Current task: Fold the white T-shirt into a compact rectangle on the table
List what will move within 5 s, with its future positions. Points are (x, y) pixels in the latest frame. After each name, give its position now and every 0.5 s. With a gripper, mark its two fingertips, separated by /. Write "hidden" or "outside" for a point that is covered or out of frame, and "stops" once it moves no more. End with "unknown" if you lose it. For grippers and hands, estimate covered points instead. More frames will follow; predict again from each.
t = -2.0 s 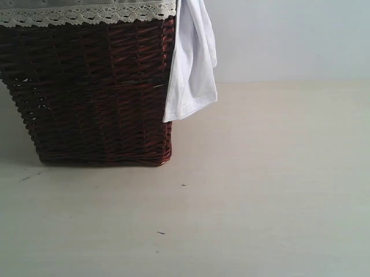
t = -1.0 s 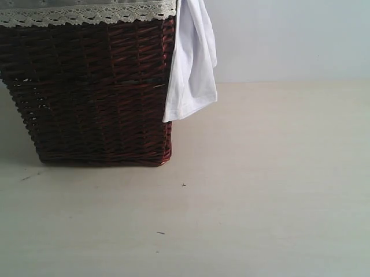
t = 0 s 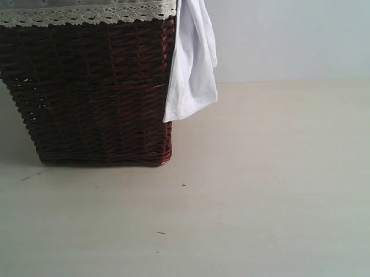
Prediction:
white T-shirt with red lettering: (192, 62) (192, 62) (192, 62) (192, 62) (202, 54) (229, 38) (266, 18) hidden hidden hidden (319, 33)
dark wicker basket with lace liner: (90, 78) (90, 78) (90, 78) (90, 78) (90, 78) (101, 79) (121, 80) (139, 82) stops
robot's right gripper: outside outside (314, 8)/(350, 8) (198, 29)/(222, 20) (201, 41)/(214, 37) outside outside stops

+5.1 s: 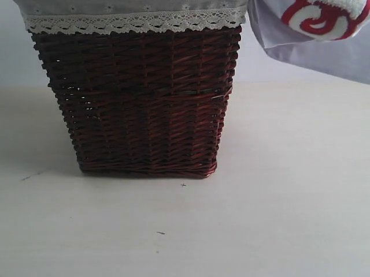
white T-shirt with red lettering: (319, 33) (320, 28) (296, 76) (281, 105) (278, 106) (289, 99) (327, 75) (327, 89) (326, 111) (325, 153) (325, 153)
robot's right gripper: outside outside (328, 0)/outside outside (292, 22)/(320, 10) (276, 28)/(280, 25) outside outside outside (366, 71)/outside (262, 36)/(275, 30)

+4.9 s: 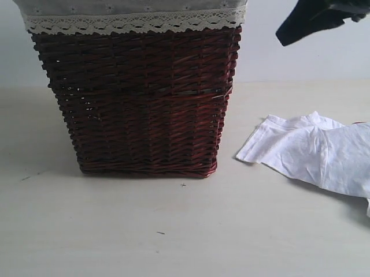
white T-shirt with red lettering: (325, 153) (325, 153) (325, 153) (325, 153) (325, 153) (317, 167) (307, 185) (288, 202) (258, 216) (246, 241) (246, 241)
dark wicker basket with lace liner: (140, 82) (113, 75) (106, 73) stops
robot's right gripper: (277, 39)/(293, 32) (204, 52)/(204, 52) (278, 36)/(299, 31) (335, 203)/(353, 176) (357, 197)/(362, 185) (361, 106)/(363, 104) outside (278, 120)/(279, 119) (183, 123)/(184, 122) (198, 123)/(222, 105) (297, 229)/(315, 214)

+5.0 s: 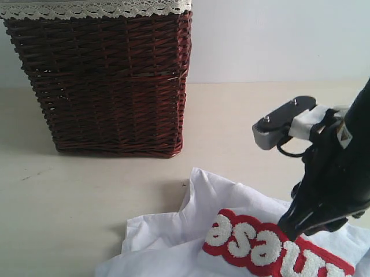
white T-shirt with red lettering: (246, 241) (246, 241) (246, 241) (246, 241) (246, 241) (246, 241) (246, 241) (239, 240) (205, 228) (147, 205) (156, 214)
robot's left gripper: outside outside outside outside (70, 236)/(72, 242) (202, 264)/outside outside (198, 261)/outside (132, 147)/(133, 150) outside/(44, 114) (50, 112)/(98, 139)
robot's right gripper: (297, 229)/(315, 214) (299, 236)/(311, 226) (292, 230)/(306, 221) (292, 227)/(306, 217) (290, 224)/(303, 214) (298, 223)/(311, 213) (310, 223)/(323, 212) (311, 222)/(324, 212) (311, 222)/(324, 212) (310, 221)/(323, 211) (290, 216)/(300, 209)

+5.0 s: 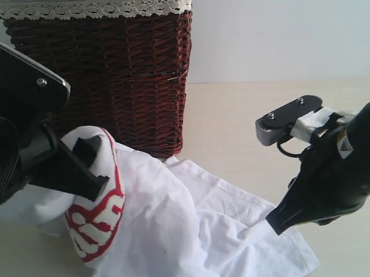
white T-shirt with red lettering: (156, 214) (163, 215) (171, 216) (192, 215) (213, 214) (207, 215) (174, 219) (170, 226) (182, 226) stops
robot's left gripper: (50, 112)/(98, 139) (24, 122)/(73, 145) (99, 223)/(112, 236) (76, 214)/(78, 215) (120, 183)/(138, 220) (87, 162)/(88, 163) outside outside/(1, 138) (82, 176)/(109, 195) (76, 176)/(103, 192) (68, 225)/(95, 241)
robot's right gripper: (290, 216)/(300, 209) (268, 244)/(268, 243) (258, 234)/(258, 234) (318, 216)/(318, 216) (318, 216)/(319, 216) (318, 216)/(319, 216) (319, 216)/(319, 216) (319, 217)/(319, 217) (320, 212)/(320, 212) (313, 199)/(313, 199) (312, 199)/(312, 199)

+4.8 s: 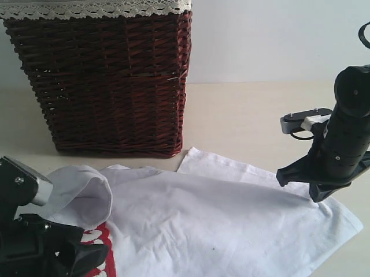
white T-shirt with red lettering: (182, 226) (182, 226) (182, 226) (180, 224) (170, 210) (159, 193) (147, 176) (145, 178) (138, 184) (132, 188) (132, 188)
robot's left gripper: (82, 235)/(107, 255) (57, 220)/(86, 236) (74, 203)/(98, 223) (59, 206)/(63, 209) (15, 154)/(21, 156) outside outside outside (47, 33)/(54, 35) (39, 53)/(45, 54) (39, 53)/(45, 55)
robot's right gripper: (312, 199)/(313, 199) (309, 199)/(309, 199) (308, 199)/(308, 199) (308, 199)/(308, 199) (307, 194)/(307, 194) (248, 74)/(266, 69) (194, 166)/(213, 132) (150, 238)/(173, 187) (181, 192)/(182, 190) (142, 254)/(171, 192) outside/(139, 247)

